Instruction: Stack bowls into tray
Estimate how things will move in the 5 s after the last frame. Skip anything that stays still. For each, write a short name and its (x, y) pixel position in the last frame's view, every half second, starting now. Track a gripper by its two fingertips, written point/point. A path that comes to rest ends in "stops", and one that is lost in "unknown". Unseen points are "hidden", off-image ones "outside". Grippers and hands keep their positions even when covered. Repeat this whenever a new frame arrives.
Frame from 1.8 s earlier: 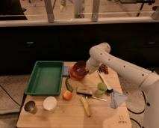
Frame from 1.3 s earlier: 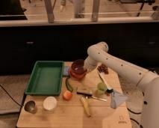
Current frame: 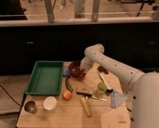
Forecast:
dark purple bowl: (76, 68) (78, 71) (78, 71) (78, 71) (78, 70) (77, 68) (76, 66) (74, 65) (71, 65) (68, 65) (65, 66)
red-orange bowl: (78, 73) (78, 73) (78, 73) (78, 73) (78, 72) (77, 69) (76, 67) (74, 66) (71, 66) (68, 66) (65, 67)
robot's right gripper: (89, 76)/(76, 68) (89, 77)/(76, 70) (88, 78)/(75, 71) (87, 80)/(75, 72) (84, 78)/(79, 75) (83, 75)/(82, 75) (82, 73)/(82, 72) (82, 71)/(81, 70) (78, 69)/(77, 69) (72, 69)/(71, 69) (70, 70)/(69, 70)

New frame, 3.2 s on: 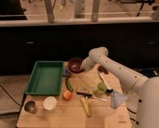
dark purple bowl: (76, 65) (73, 65) (70, 65) (67, 66) (64, 66) (61, 66) (58, 66) (55, 67) (52, 67) (49, 67) (46, 67)
red-orange bowl: (76, 65) (73, 66) (70, 66) (67, 67) (64, 67) (61, 67) (58, 68) (55, 68) (51, 68) (48, 69) (45, 69)
robot's right gripper: (82, 72)/(82, 71) (82, 70)/(81, 70) (76, 70)/(75, 69) (71, 70)/(70, 70) (67, 70)/(66, 70) (65, 71)/(64, 70) (62, 71)/(61, 71) (60, 72)/(59, 71) (57, 72)/(56, 72) (55, 73)/(54, 72) (53, 73)/(52, 73)

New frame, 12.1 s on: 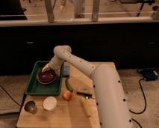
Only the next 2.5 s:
robot's right gripper: (57, 77)/(42, 73) (56, 76)/(42, 72) (56, 75)/(42, 70) (56, 73)/(41, 69) stops

